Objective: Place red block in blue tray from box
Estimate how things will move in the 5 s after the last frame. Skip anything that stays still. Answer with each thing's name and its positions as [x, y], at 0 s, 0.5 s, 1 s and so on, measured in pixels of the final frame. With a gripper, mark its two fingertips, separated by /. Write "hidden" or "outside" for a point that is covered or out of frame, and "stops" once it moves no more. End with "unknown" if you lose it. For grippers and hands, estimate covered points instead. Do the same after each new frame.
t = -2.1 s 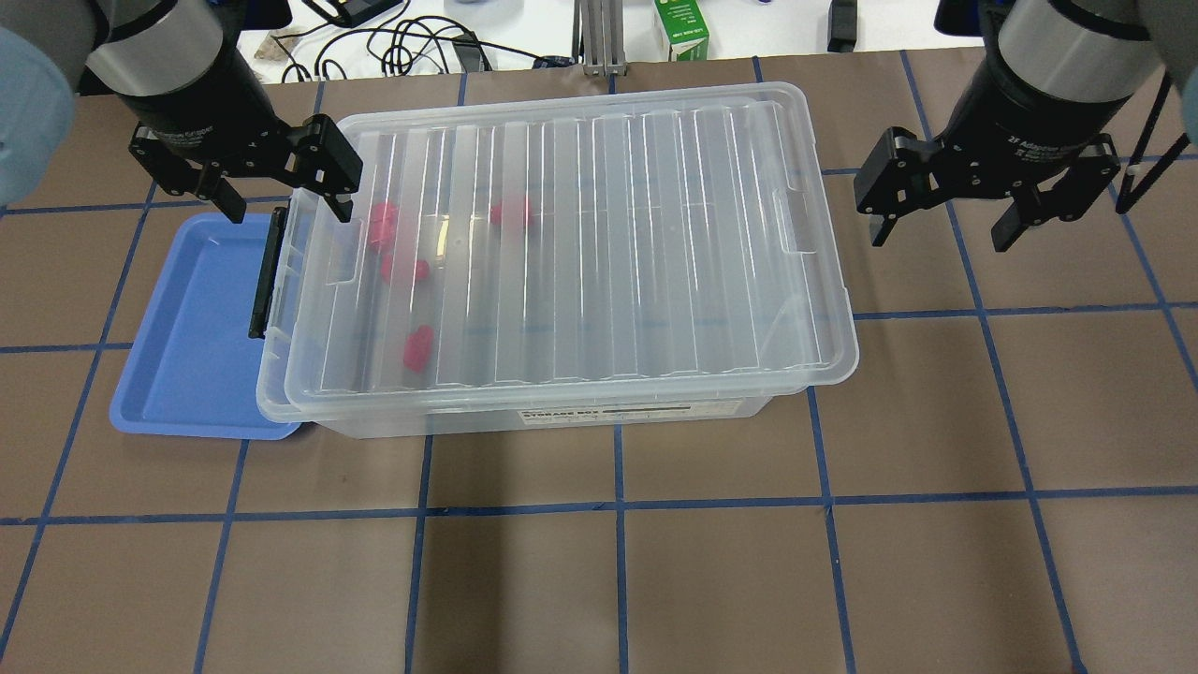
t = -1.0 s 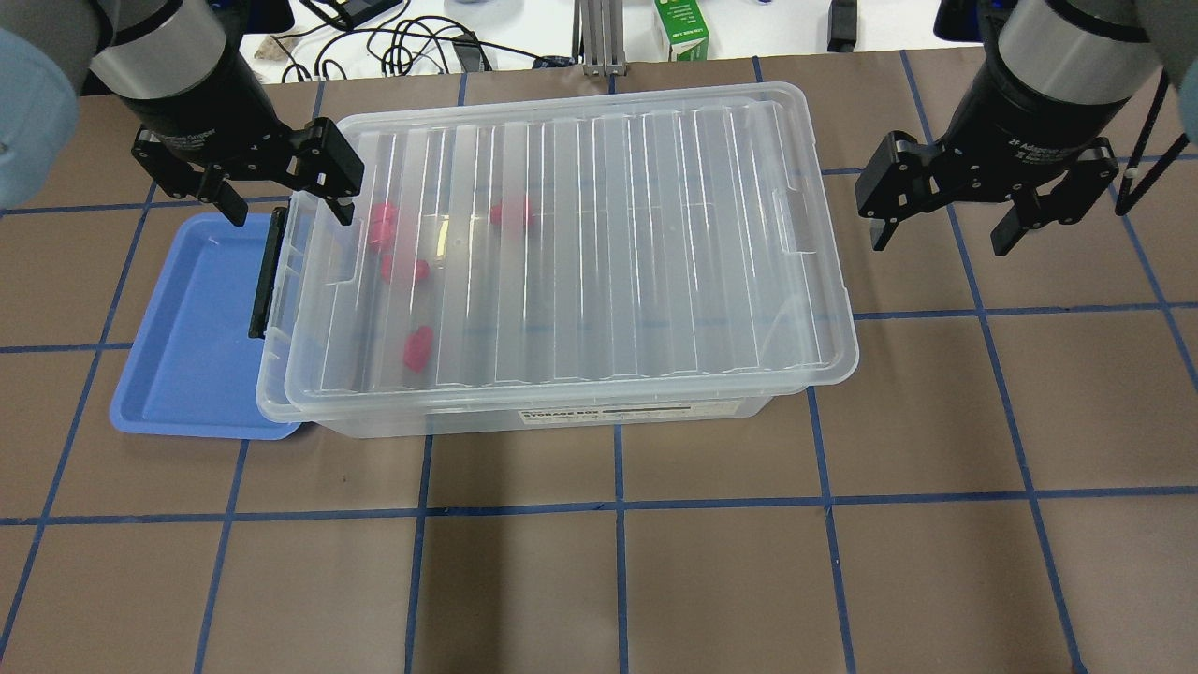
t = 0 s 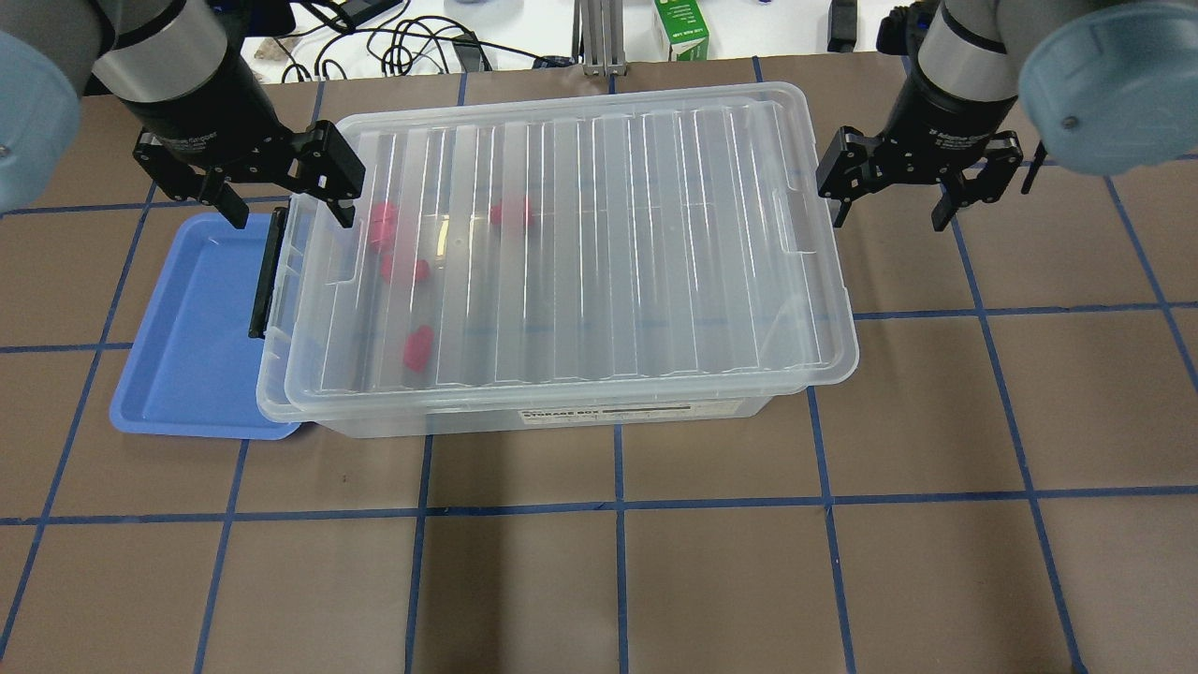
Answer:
clear plastic lid: [567, 251] [567, 251] [567, 251] [577, 249] [598, 247] [632, 244] [666, 241] [687, 241] [705, 240] [727, 240] [736, 240]
robot's right gripper: [829, 209]/[915, 212] [813, 217]/[893, 220] [810, 225]/[888, 227] [823, 225]/[901, 226] [846, 217]/[926, 218] [870, 216]/[951, 214] [907, 213]/[989, 210] [929, 213]/[1012, 207] [952, 213]/[1035, 205] [969, 212]/[1053, 202] [976, 209]/[1061, 200]

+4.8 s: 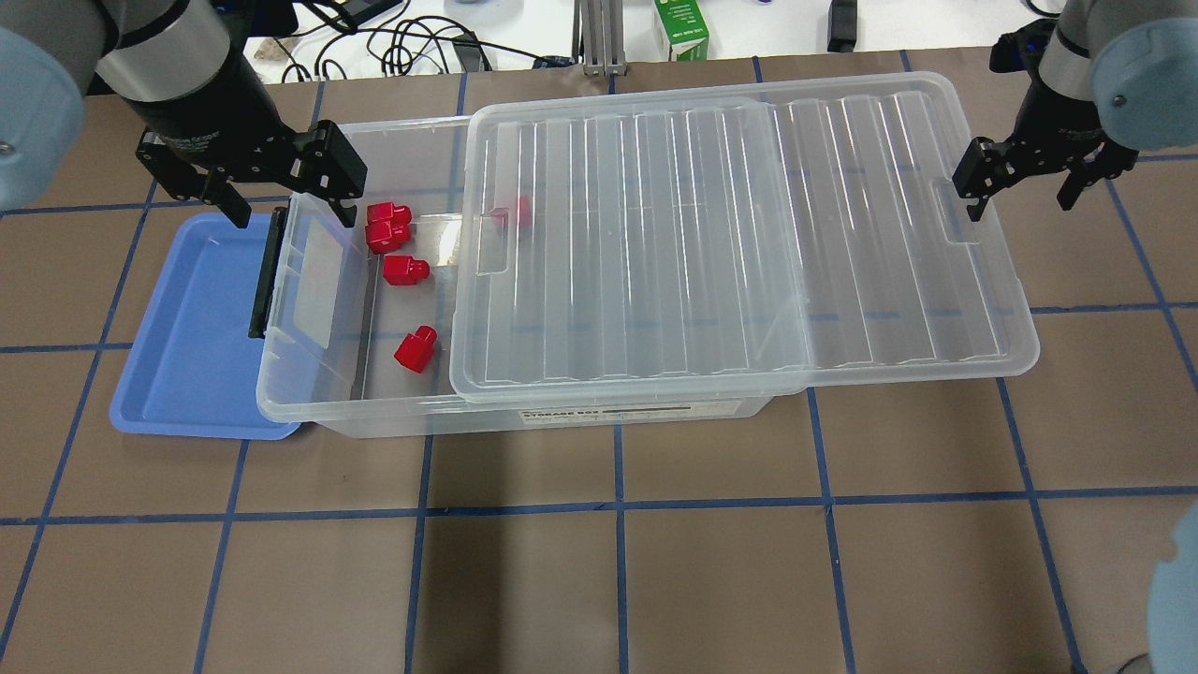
robot's left gripper: [251, 223]/[348, 221] [259, 233]/[354, 231] [287, 262]/[375, 261] [323, 291]/[402, 292] [334, 307]/[408, 309] [349, 317]/[420, 317] [359, 330]/[428, 327] [369, 339]/[436, 336] [379, 349]/[443, 347] [385, 357]/[445, 356] [405, 355]/[429, 355]
robot's right gripper: [978, 212]/[1062, 202] [979, 191]/[1067, 184] [1027, 172]/[1134, 165] [1048, 181]/[1164, 174] [1046, 186]/[1163, 182] [1038, 189]/[1155, 184] [1033, 190]/[1150, 185] [1030, 187]/[1147, 182] [1028, 192]/[1143, 189] stops

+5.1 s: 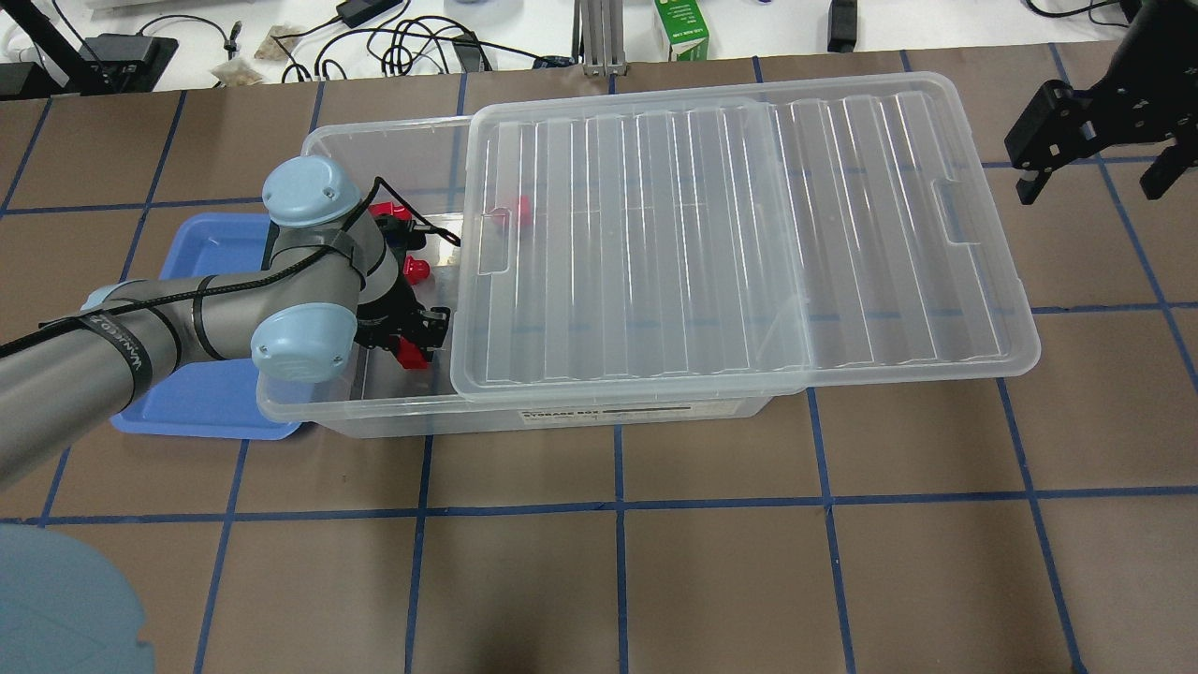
red block: [412, 346] [396, 320] [312, 258] [204, 253] [194, 276] [194, 300] [208, 314] stops
robot's left gripper: [405, 353]/[429, 352] [393, 321]/[419, 320] [315, 270]/[345, 269] [209, 259]/[237, 260] [178, 277]/[202, 279] [192, 305]/[213, 308] [204, 322]/[225, 325] [182, 309]/[227, 316] [160, 286]/[213, 293] [174, 240]/[239, 248] [247, 228]/[329, 228]
robot's right gripper: [1026, 195]/[1141, 191] [1025, 198]/[1139, 194] [1023, 201]/[1138, 198] [1024, 203]/[1138, 198] [1022, 200]/[1135, 196] [1021, 201]/[1134, 197] [1019, 206]/[1129, 202] [1019, 208]/[1127, 205] [1033, 210]/[1133, 211] [1048, 220]/[1140, 220] [1041, 238]/[1129, 238]

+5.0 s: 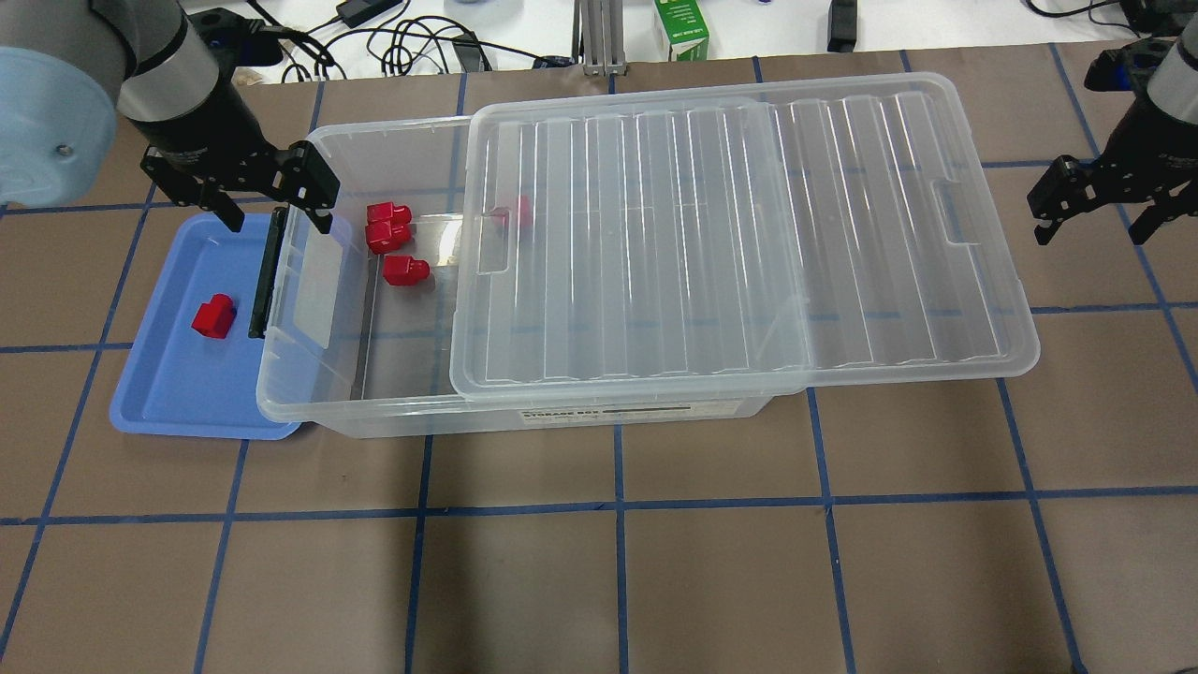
clear plastic lid: [736, 240] [735, 240] [729, 240] [682, 243] [636, 245] [598, 248] [579, 251] [571, 252] [564, 252] stops
robot's left gripper: [242, 228]/[323, 229] [297, 232]/[387, 233] [303, 235]/[394, 235] [279, 229]/[371, 225] stops
robot's right gripper: [1043, 236]/[1131, 236] [1026, 251]/[1112, 249] [1005, 251]/[1089, 247] [964, 250]/[1046, 243] [911, 252]/[991, 241] [875, 255]/[955, 243] [855, 257]/[934, 244] [847, 259]/[925, 245] [841, 260]/[918, 246] [846, 240]/[928, 227] [851, 225]/[946, 222]

